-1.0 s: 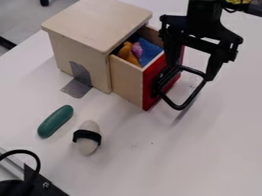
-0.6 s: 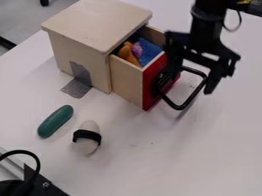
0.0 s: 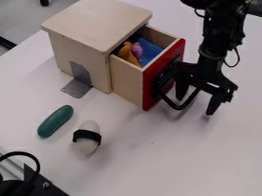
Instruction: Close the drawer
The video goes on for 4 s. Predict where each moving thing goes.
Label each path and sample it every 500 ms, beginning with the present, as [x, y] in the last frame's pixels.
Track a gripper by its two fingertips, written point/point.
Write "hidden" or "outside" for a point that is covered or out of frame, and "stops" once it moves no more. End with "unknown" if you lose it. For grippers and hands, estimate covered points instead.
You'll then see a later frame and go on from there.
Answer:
wooden drawer with red front and black handle: [146, 66] [148, 67] [145, 65] [134, 59] [123, 54] [116, 50] [114, 49] [113, 49] [112, 48]
black robot gripper: [179, 100]/[209, 115] [188, 104]/[201, 110] [186, 102]/[194, 106] [175, 94]/[183, 98] [163, 87]/[171, 90] [156, 83]/[164, 86] [154, 76]/[169, 80] [152, 67]/[176, 74] [151, 62]/[181, 70]

